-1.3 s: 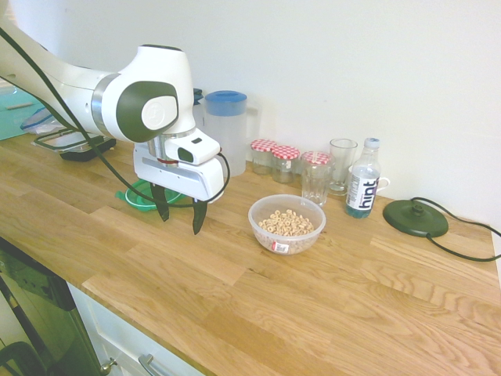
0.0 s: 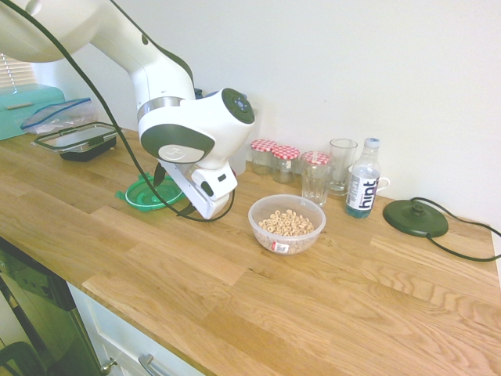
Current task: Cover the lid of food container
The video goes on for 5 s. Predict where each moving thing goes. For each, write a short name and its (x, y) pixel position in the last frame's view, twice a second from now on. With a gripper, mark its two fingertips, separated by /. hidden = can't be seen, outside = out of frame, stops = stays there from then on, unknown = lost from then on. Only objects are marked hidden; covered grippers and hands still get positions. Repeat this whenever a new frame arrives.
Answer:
green lid with white handle: (153, 193) (153, 193) (153, 193) (152, 192) (150, 190) (147, 187) (146, 192) (150, 187) (220, 153) (272, 145) (300, 158)
gripper: (179, 214)/(159, 188) (168, 214)/(150, 189) (167, 208)/(152, 182) (166, 209)/(153, 183) (167, 204)/(160, 191) (165, 201)/(162, 195) (165, 204)/(164, 202) (174, 185)/(173, 184) (237, 104)/(235, 105) (288, 125)/(286, 126) (302, 118)/(301, 121)

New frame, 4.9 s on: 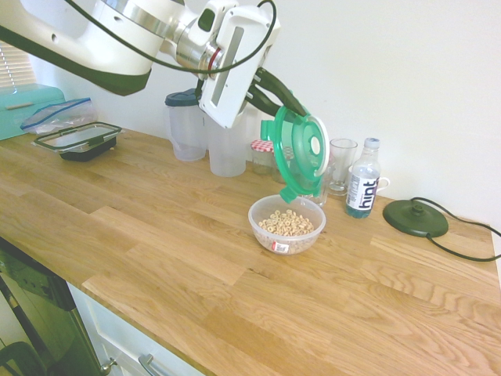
green lid with white handle: (299, 153) (302, 171) (304, 187) (292, 193) (289, 191) (286, 195) (286, 199) (287, 200) (286, 200) (282, 201) (277, 206)
gripper: (301, 113)/(299, 115) (300, 135)/(299, 137) (285, 159)/(285, 162) (278, 164)/(278, 166) (274, 162)/(274, 164) (271, 166)/(271, 169) (271, 171)/(271, 173) (271, 170)/(271, 172) (271, 170)/(271, 172) (265, 162)/(266, 173) (248, 153)/(242, 175)

